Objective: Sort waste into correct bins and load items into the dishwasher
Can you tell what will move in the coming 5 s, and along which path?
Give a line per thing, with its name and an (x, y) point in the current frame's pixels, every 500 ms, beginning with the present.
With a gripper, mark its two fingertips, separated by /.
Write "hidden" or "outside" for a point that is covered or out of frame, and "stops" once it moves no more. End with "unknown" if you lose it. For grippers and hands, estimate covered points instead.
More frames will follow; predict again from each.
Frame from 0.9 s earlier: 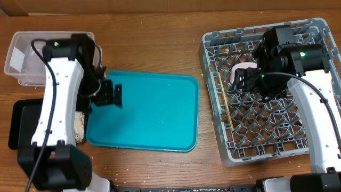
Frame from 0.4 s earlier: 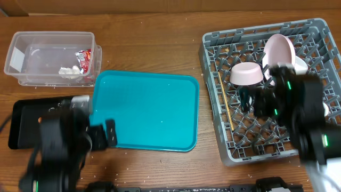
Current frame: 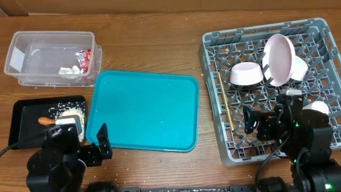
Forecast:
robot's left gripper: (69, 129)/(105, 125) (74, 144)/(108, 139) (74, 144)/(108, 139) (74, 144)/(108, 139) (74, 144)/(108, 139) (74, 144)/(108, 139) (74, 144)/(108, 139) (74, 144)/(108, 139) (74, 139)/(107, 134) (85, 118)/(114, 114) (93, 113)/(122, 113)
robot's right gripper: (244, 107)/(273, 107) (243, 109)/(272, 109) (244, 112)/(273, 112) (247, 116)/(275, 113) (242, 107)/(270, 103) (239, 110)/(266, 106) stops

